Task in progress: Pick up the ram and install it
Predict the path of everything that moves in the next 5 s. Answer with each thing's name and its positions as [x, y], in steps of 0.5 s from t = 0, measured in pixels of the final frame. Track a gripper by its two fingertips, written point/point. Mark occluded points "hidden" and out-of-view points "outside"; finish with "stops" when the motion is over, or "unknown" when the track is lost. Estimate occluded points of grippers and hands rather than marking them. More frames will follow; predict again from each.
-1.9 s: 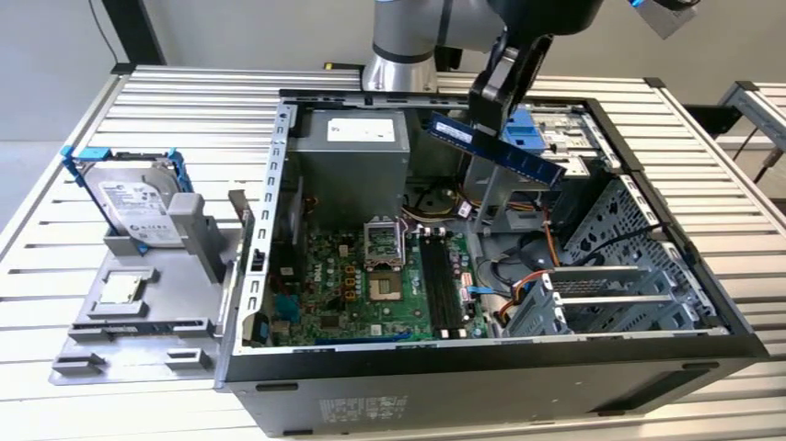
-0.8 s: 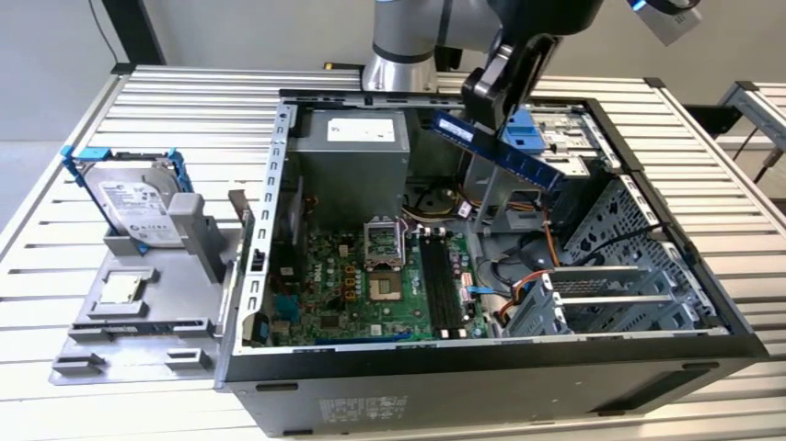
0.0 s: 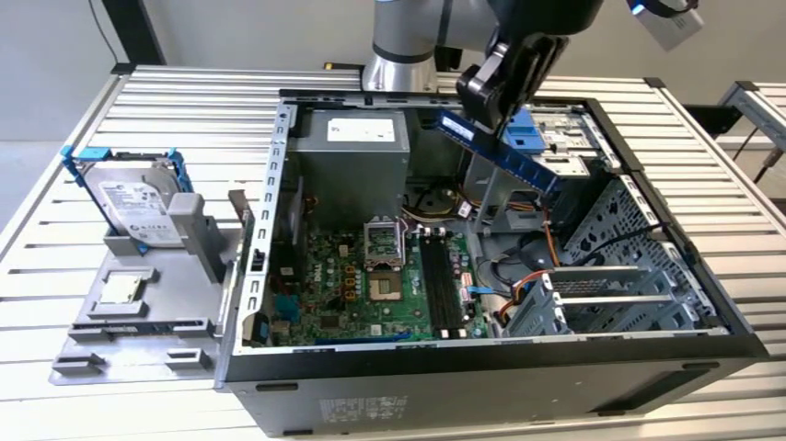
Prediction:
blue RAM stick: [497, 153] [498, 154] [499, 155] [499, 157] [500, 159] [500, 161] [499, 164] [498, 166] [497, 168] stops
black robot gripper: [486, 146]/[490, 142] [487, 147]/[491, 143] [488, 148]/[492, 144] [488, 149]/[493, 146] [489, 151]/[494, 147] [490, 152]/[495, 150] [491, 154]/[496, 152] [491, 155]/[496, 153] stops

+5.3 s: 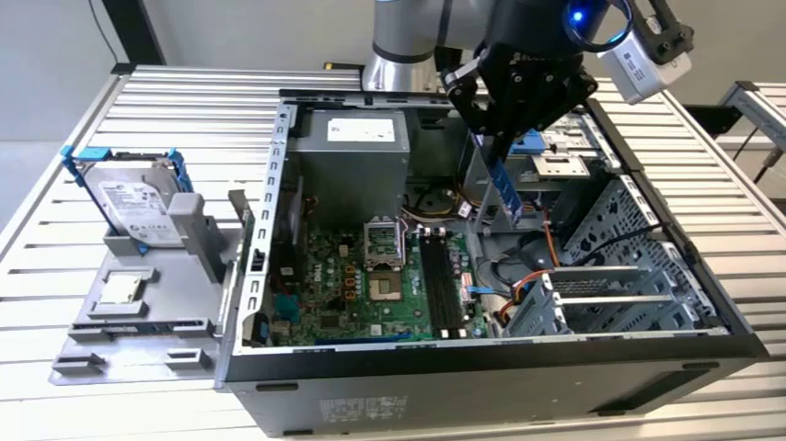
blue RAM stick: [496, 175] [496, 175] [496, 177] [495, 179] [492, 187] [489, 194] [487, 201] [483, 209] [479, 218] [476, 230] [473, 240]
black robot gripper: [491, 163]/[497, 162] [491, 164]/[497, 162] [490, 166]/[496, 164] [489, 168]/[495, 167] [486, 176]/[492, 175] [484, 183]/[490, 182] [482, 190]/[488, 189] [479, 198]/[485, 196] [476, 207]/[482, 206] [472, 220]/[478, 219] [469, 230]/[475, 229]

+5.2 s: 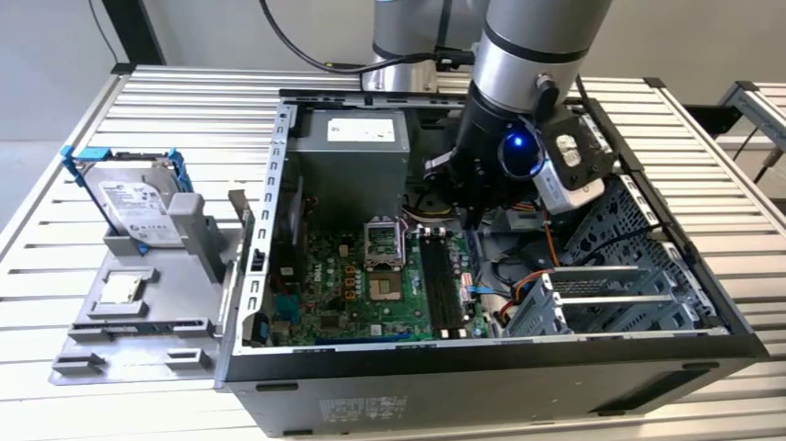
blue RAM stick: [472, 243] [470, 254] [467, 261] [462, 266] [459, 271] [457, 274] stops
black robot gripper: [468, 233]/[474, 232] [467, 244]/[473, 243] [464, 251]/[470, 250] [459, 256]/[465, 255] [456, 261]/[462, 260] [455, 265]/[461, 264] stops

